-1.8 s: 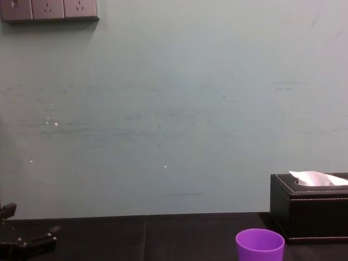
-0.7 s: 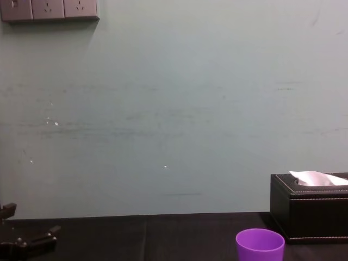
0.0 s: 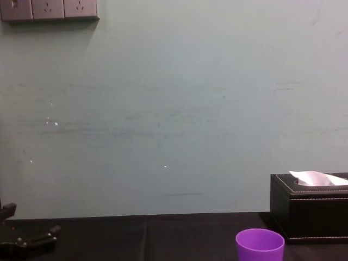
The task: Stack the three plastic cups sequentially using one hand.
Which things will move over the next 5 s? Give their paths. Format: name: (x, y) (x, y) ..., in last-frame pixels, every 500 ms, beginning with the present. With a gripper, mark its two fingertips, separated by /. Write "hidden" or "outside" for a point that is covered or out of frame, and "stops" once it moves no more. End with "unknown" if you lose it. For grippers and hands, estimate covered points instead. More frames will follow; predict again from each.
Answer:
blue plastic cup: hidden hidden hidden hidden (298, 198) (286, 200) (273, 203) (263, 207) (262, 215) (262, 223) (261, 240)
right gripper: outside outside outside outside (277, 196)/(300, 179) (265, 199)/(288, 182) (253, 201)/(275, 184) (243, 205)/(265, 188) (241, 214)/(263, 196) (242, 223)/(263, 204) (241, 226)/(267, 205)

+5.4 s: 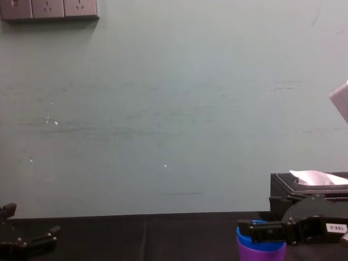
right gripper: (239, 227)/(271, 204) (254, 237)/(284, 212) (272, 250)/(301, 222) (287, 260)/(314, 231) outside outside outside outside outside outside outside

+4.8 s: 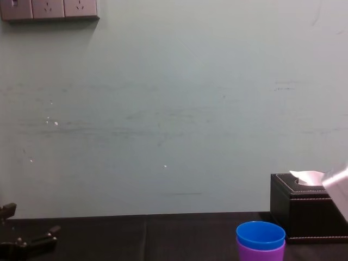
yellow-green plastic cup: hidden hidden hidden hidden hidden hidden (273, 202) (269, 192) (265, 196) (263, 201) (262, 208)
right gripper: outside outside outside outside outside outside (250, 205)/(275, 187) (247, 195)/(271, 179) (244, 200)/(267, 184) (242, 206)/(264, 188) (241, 213)/(262, 195)

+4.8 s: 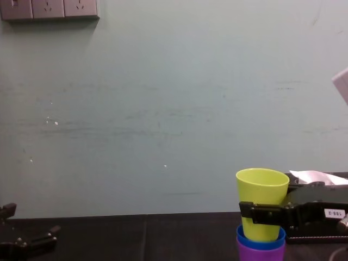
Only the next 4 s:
yellow-green plastic cup: (262, 204) (262, 212) (261, 231) (260, 247) stops
right gripper: (241, 209)/(263, 191) (241, 217)/(262, 199) (240, 223)/(266, 203) (239, 224)/(270, 202) (249, 211)/(282, 191) (291, 202)/(319, 184) (332, 213)/(347, 194) (341, 228)/(347, 207) (339, 226)/(347, 206)

